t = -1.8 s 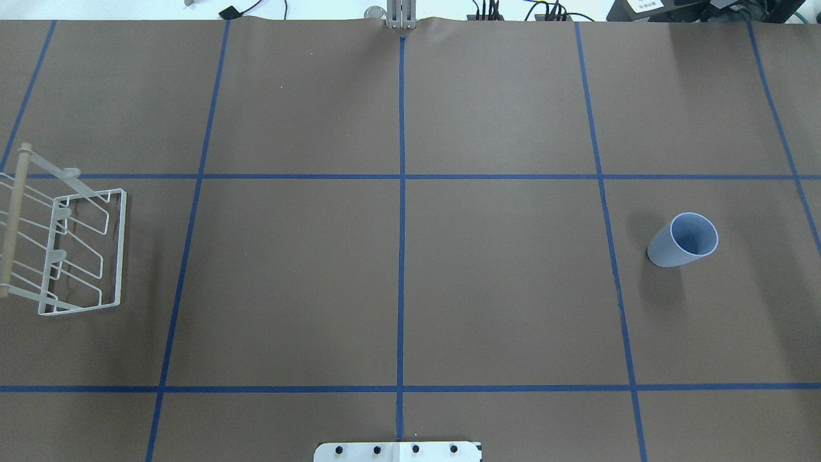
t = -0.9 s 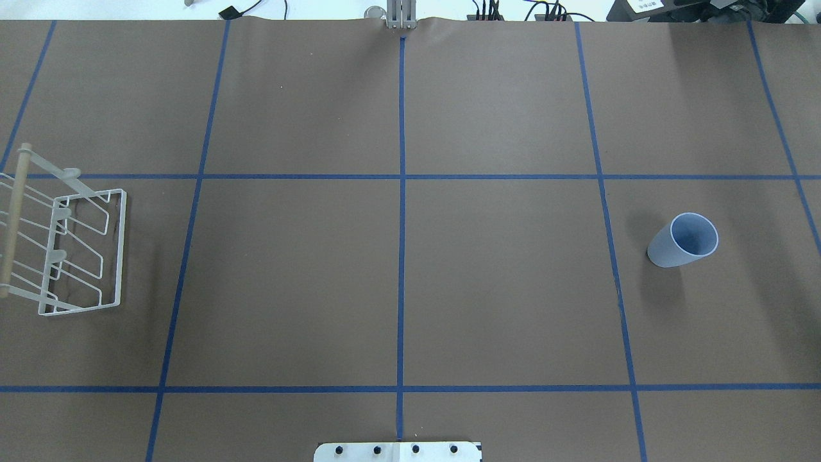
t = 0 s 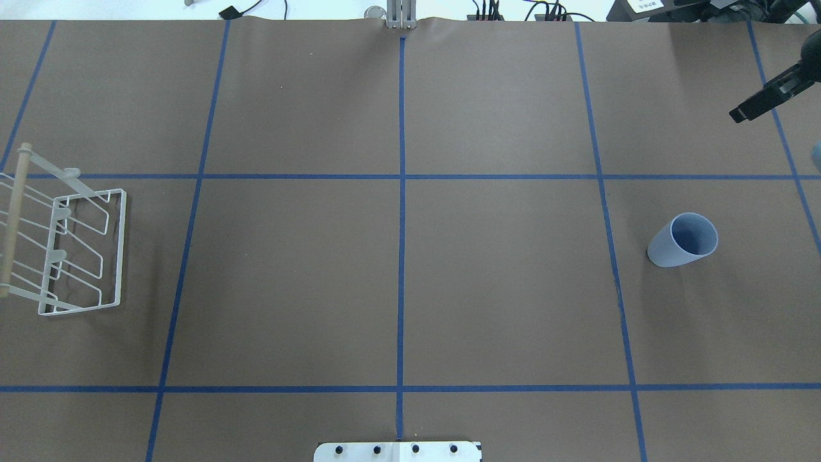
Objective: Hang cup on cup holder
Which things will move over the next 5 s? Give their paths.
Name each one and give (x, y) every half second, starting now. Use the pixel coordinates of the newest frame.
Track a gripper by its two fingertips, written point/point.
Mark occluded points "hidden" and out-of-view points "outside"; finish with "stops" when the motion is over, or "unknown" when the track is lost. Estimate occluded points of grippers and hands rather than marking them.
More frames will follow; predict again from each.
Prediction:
light blue cup: (682, 240) (682, 240) (682, 240) (682, 240) (680, 238) (653, 206) (618, 165) (585, 131) (555, 131) (515, 155) (462, 203)
robot's left gripper: outside outside outside outside outside outside outside outside (57, 72)/(80, 73) (149, 100)/(165, 87) (235, 124)/(237, 82)
robot's right gripper: (737, 118)/(778, 90) (706, 168)/(742, 141) (697, 212)/(730, 187) (691, 231)/(719, 208) (695, 228)/(698, 225) (686, 204)/(688, 203) (655, 158)/(657, 157) (607, 123)/(609, 122) (579, 126)/(580, 126) (543, 151)/(544, 151) (485, 200)/(485, 199)

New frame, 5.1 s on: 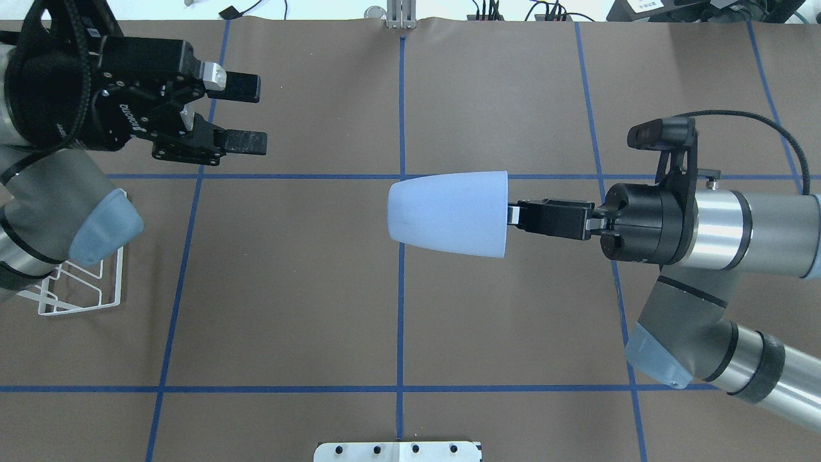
light blue cup: (450, 214) (443, 230) (418, 226) (398, 217) (378, 209) (359, 203) (349, 213) (350, 213) (342, 217) (339, 218) (335, 217)
robot's left gripper: (258, 136)/(253, 89) (284, 159)/(270, 102) (298, 187)/(289, 131) (310, 210)/(302, 157) (313, 217)/(307, 165) (315, 219)/(309, 167) (319, 217)/(315, 171) (322, 213)/(318, 177) (315, 217)/(309, 182) stops
robot's right gripper: (479, 210)/(479, 210) (464, 228)/(463, 228) (442, 226)/(442, 226) (424, 214)/(424, 214) (410, 207)/(410, 206) (392, 207)/(392, 207) (383, 216)/(383, 216) (383, 216)/(383, 215) (412, 222)/(414, 215) (488, 212)/(487, 206) (571, 160)/(583, 164)

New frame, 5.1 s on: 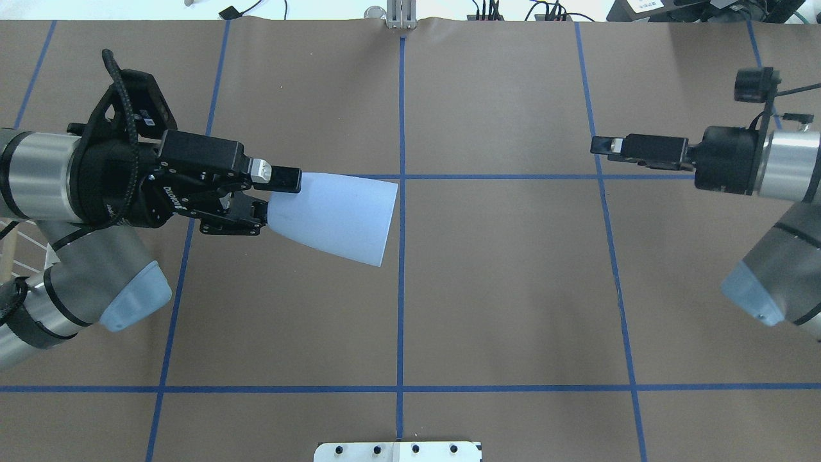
light blue cup: (333, 217) (333, 191) (312, 179) (247, 179) (168, 183) (88, 187) (68, 166) (60, 148) (58, 148) (57, 152) (60, 156)
robot's left gripper: (308, 215)/(303, 183) (301, 193)/(304, 167) (286, 172)/(307, 152) (207, 158)/(243, 150) (119, 148)/(160, 152) (52, 163)/(94, 177) (31, 145)/(74, 160) (21, 120)/(64, 134) (27, 120)/(66, 133) (26, 125)/(65, 139) (29, 129)/(67, 142)
robot's right gripper: (592, 145)/(608, 152) (695, 117)/(722, 124) (762, 120)/(799, 120) (817, 145)/outside outside outside stops

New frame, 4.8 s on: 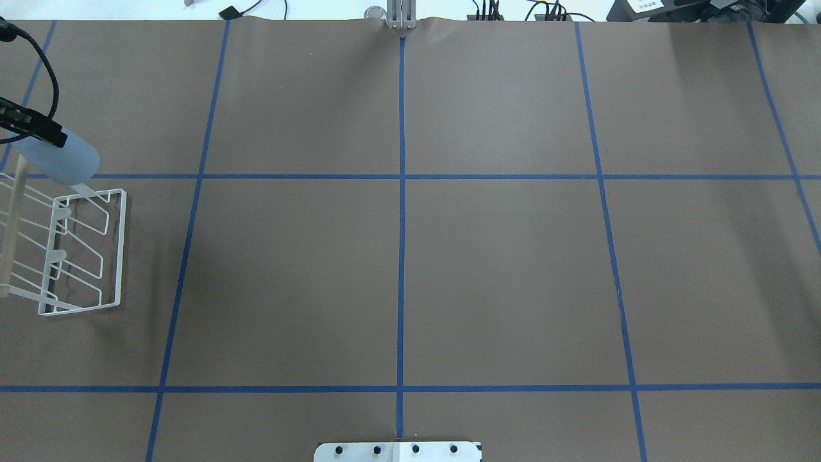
light blue cup: (58, 154) (65, 161) (71, 168) (82, 172) (92, 187) stops
robot's left gripper: (29, 128)/(67, 141) (36, 137)/(73, 148) (46, 146)/(81, 155) (58, 150)/(91, 158) (63, 150)/(98, 159) (54, 134)/(101, 147) outside/(24, 114) outside outside outside outside

